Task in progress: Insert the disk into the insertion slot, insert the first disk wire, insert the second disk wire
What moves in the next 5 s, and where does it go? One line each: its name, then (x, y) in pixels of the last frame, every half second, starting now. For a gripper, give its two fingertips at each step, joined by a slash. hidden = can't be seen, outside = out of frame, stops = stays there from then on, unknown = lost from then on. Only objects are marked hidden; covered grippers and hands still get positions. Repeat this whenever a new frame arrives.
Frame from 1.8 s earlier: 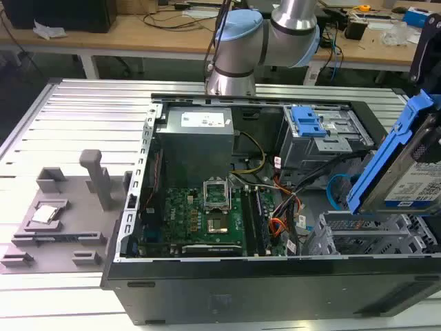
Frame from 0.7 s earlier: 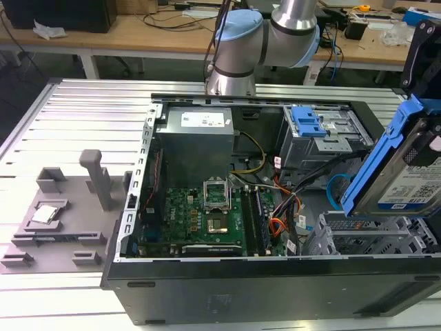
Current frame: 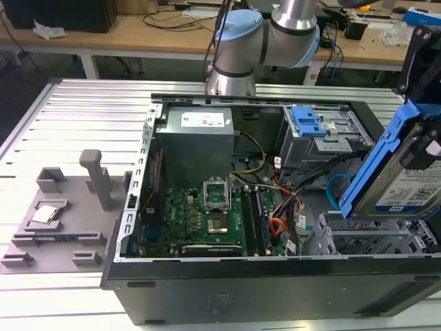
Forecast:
hard disk in blue caddy: (413, 169) (411, 172) (408, 176) (400, 180) (393, 183) (390, 187) (388, 190) (386, 192) (384, 194) (382, 195) (381, 197)
gripper: (398, 142)/(412, 162) (396, 145)/(409, 165) (392, 151)/(404, 170) (385, 160)/(397, 179) (376, 159)/(387, 177) (372, 164)/(383, 182) (370, 168)/(380, 186) (368, 171)/(378, 189) (366, 173)/(376, 191) (365, 174)/(375, 193) (364, 176)/(374, 194)

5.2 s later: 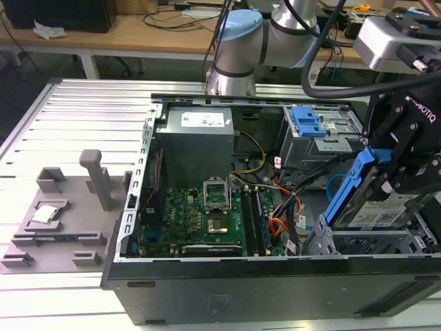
hard disk in blue caddy: (381, 197) (380, 199) (379, 200) (378, 201) (377, 202) (376, 202) (376, 203) (370, 213) (364, 222) (359, 231) (353, 240)
gripper: (364, 176)/(373, 195) (363, 178)/(372, 196) (362, 179)/(371, 197) (361, 180)/(370, 199) (361, 181)/(369, 199) (360, 183)/(369, 201) (359, 184)/(368, 202) (358, 185)/(367, 203) stops

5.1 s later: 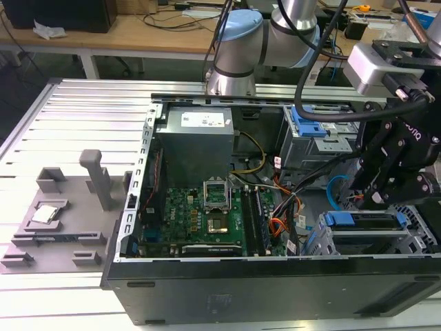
gripper: (356, 185)/(367, 206) (360, 193)/(362, 199) (361, 196)/(361, 196) (361, 196)/(361, 196) (361, 196)/(361, 196) (369, 197)/(369, 198) (371, 206)/(371, 206) (371, 206)/(371, 207) (371, 206)/(371, 207) (370, 204)/(372, 209) (368, 200)/(375, 213)

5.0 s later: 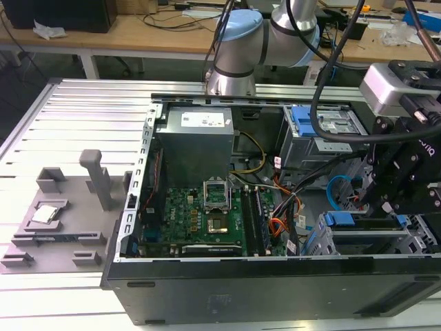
gripper: (368, 200)/(375, 213) (375, 190)/(382, 203) (375, 195)/(381, 207) (375, 198)/(381, 211) (376, 201)/(380, 209) (377, 204)/(379, 208) (376, 207)/(379, 211) (377, 205)/(379, 209) (377, 207)/(379, 211) stops

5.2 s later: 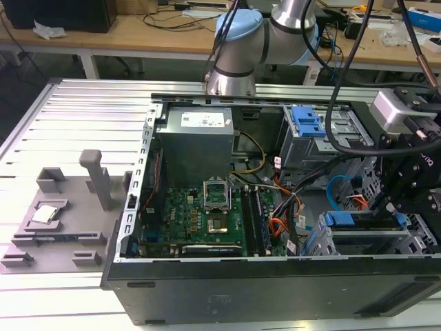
gripper: (376, 210)/(378, 214) (375, 208)/(379, 217) (379, 203)/(383, 212) (384, 195)/(389, 202) (392, 191)/(392, 191) (392, 190)/(392, 191) (393, 190)/(393, 191) (389, 183)/(396, 195) (368, 169)/(374, 181) (358, 170)/(365, 181) (351, 173)/(357, 184)

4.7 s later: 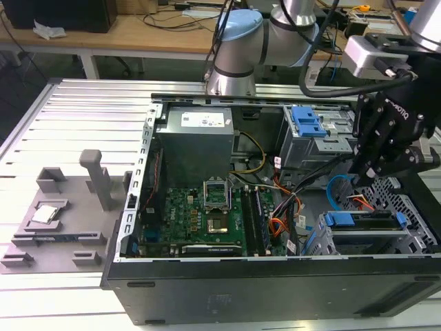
blue SATA data cable: (340, 190) (340, 190) (340, 190) (341, 190) (342, 194) (344, 196) (345, 197) stops
gripper: (355, 171)/(361, 182) (350, 174)/(357, 185) (351, 175)/(357, 186) (353, 179)/(355, 182) (356, 185)/(358, 189) (360, 199)/(363, 203) (364, 204)/(366, 207) (366, 205)/(368, 209) stops

